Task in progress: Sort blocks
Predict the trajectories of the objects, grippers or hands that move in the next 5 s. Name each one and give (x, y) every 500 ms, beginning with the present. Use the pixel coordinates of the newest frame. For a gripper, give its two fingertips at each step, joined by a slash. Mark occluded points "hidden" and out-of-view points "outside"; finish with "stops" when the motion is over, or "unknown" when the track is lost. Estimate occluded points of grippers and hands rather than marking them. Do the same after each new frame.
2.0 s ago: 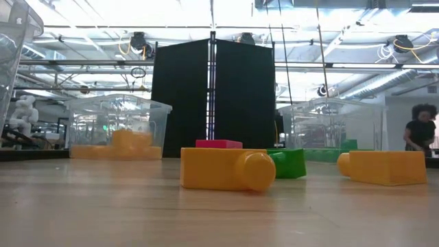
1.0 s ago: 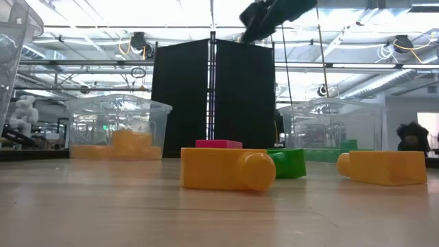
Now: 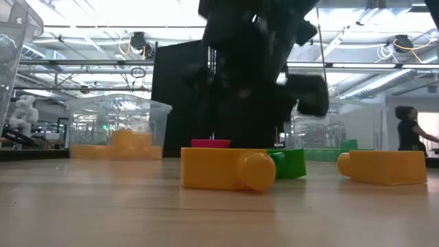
pink block: (213, 148) (210, 142) (169, 5) hidden hidden hidden hidden hidden hidden hidden hidden
robot's right gripper: (225, 150)/(197, 141) (222, 161)/(210, 155) (169, 11)/(166, 12) outside outside outside outside outside outside outside outside

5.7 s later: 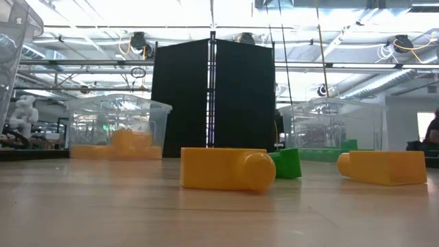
robot's right gripper: outside outside outside (237, 7)/(221, 24) (215, 114)/(198, 116) (225, 175)/(208, 171) (218, 159)/(210, 157) (208, 0)/(207, 6) outside outside outside

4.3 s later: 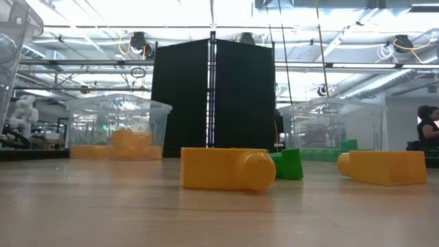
pink block: hidden hidden hidden hidden hidden hidden hidden hidden (166, 37) (125, 5) hidden
robot's left gripper: outside outside outside outside outside outside outside outside (164, 29)/(168, 30) (139, 19)/(141, 16) outside

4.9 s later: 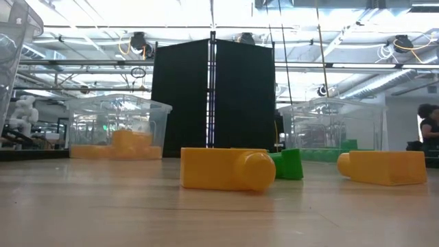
green block: hidden hidden hidden hidden hidden (250, 133) (282, 137) (313, 141) (326, 144) stops
green block: (283, 165) (283, 165) (283, 165) (287, 164) (296, 163) stops
robot's left gripper: outside outside outside outside outside outside outside outside outside outside (189, 24)/(209, 7)
robot's right gripper: outside outside outside/(253, 20) (257, 127)/(228, 134) (247, 181)/(234, 179) (242, 107)/(235, 107) (287, 69)/(286, 69) (320, 103)/(318, 103) (301, 48)/(297, 61) outside/(278, 21) outside

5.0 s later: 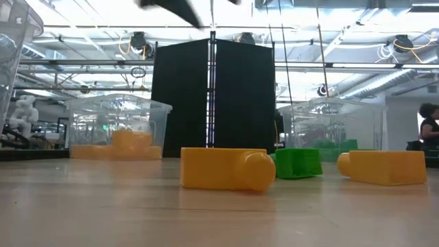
green block: (324, 145) (324, 145) (324, 145) (324, 145) (324, 145) (324, 145) (324, 145) (328, 150) (329, 153) (329, 153) hidden
green block: (296, 163) (296, 163) (292, 163) (293, 153) (308, 98) (307, 65) (308, 77) (323, 123) (332, 140) stops
robot's left gripper: (200, 27)/(220, 10) (261, 123)/(286, 113) (267, 162)/(294, 158) (274, 168)/(282, 168) (310, 99)/(317, 96) (300, 59)/(305, 56) (305, 80)/(310, 77) (296, 83)/(311, 74) (306, 46)/(322, 32) (348, 89)/(375, 70) (349, 99)/(404, 81)

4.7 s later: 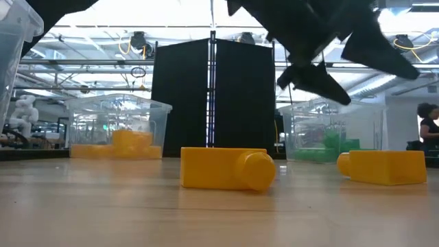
yellow block: (383, 167) (383, 167) (385, 167) (344, 120) (303, 73) (180, 33) (113, 68) (105, 110) (100, 143) (100, 150) (100, 150)
robot's left gripper: (350, 97)/(387, 77) (353, 122)/(414, 112) (350, 171)/(404, 181) (354, 166)/(386, 172) (293, 75)/(312, 74) (171, 33)/(183, 35) (103, 66)/(118, 69) (100, 76)/(130, 81) (184, 53)/(199, 34) (219, 75)/(237, 47) (233, 128)/(256, 111)

